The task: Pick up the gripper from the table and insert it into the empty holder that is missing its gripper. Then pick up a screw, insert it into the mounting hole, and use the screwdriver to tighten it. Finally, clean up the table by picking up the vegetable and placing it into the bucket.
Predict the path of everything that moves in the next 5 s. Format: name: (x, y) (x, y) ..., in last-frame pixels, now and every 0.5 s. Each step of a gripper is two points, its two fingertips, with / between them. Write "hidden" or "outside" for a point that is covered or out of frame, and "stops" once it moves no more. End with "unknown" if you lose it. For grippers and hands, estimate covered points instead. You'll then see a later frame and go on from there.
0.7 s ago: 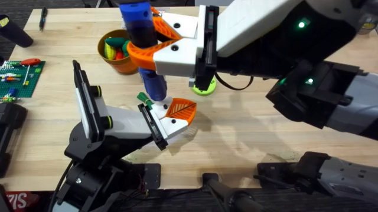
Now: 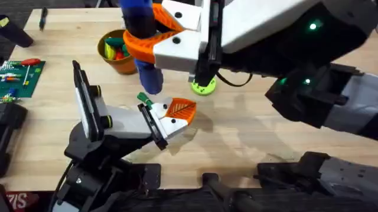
blue electric screwdriver: (144, 44) (148, 47) (153, 50) (155, 51) (155, 50) (155, 49) (155, 50) (155, 52) (155, 53) (155, 53) (164, 46)
right gripper: (125, 35)/(137, 9) (129, 38)/(141, 12) (134, 41)/(146, 15) (136, 42)/(148, 16) (136, 42)/(148, 14) (135, 41)/(148, 14) (136, 42)/(148, 15) (137, 44)/(148, 17) (137, 45)/(148, 18) (137, 45)/(148, 19) (148, 32)/(160, 10)

